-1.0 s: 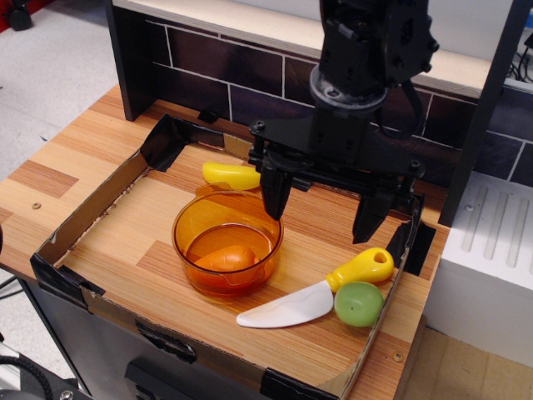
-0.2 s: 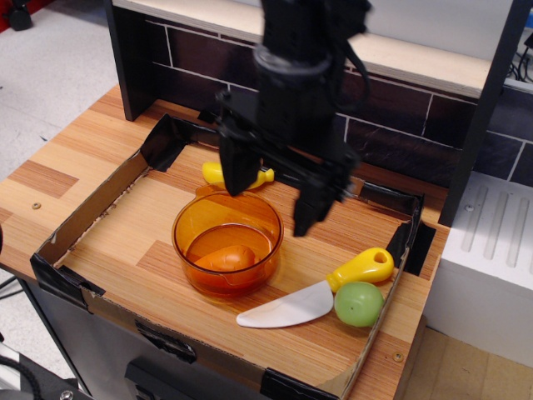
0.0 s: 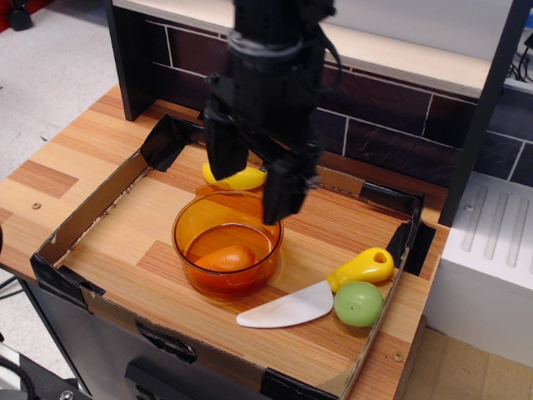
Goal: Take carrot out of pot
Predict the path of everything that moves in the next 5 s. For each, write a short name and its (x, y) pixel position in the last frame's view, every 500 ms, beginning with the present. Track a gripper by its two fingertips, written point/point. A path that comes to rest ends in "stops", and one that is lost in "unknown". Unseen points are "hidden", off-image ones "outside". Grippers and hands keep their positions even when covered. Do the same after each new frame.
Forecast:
orange toy carrot: (226, 260) (226, 260) (226, 260) (218, 255) (210, 249) (207, 249) (201, 250) (213, 215) (236, 156) (281, 162) (309, 205)
transparent orange pot: (227, 242) (227, 242) (227, 242) (227, 242) (227, 242) (221, 246) (214, 248) stops
black robot gripper: (223, 178)/(274, 223) (222, 185)/(259, 232) (222, 192)/(243, 242) (215, 207)/(235, 257) (208, 222)/(227, 272) (210, 230)/(228, 271) (214, 236)/(230, 270) (227, 202)/(246, 231) (245, 143)/(272, 168) (288, 149)/(315, 174) (315, 192)/(342, 217)

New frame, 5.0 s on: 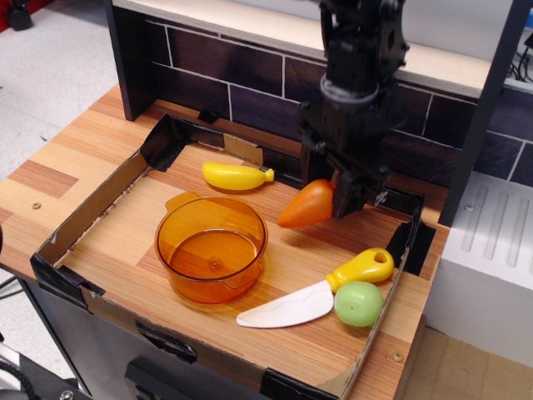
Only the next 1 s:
orange toy carrot: (309, 205) (305, 220) (305, 225)
black robot gripper: (315, 192)/(342, 217) (298, 197)/(336, 237) (292, 206)/(333, 247)

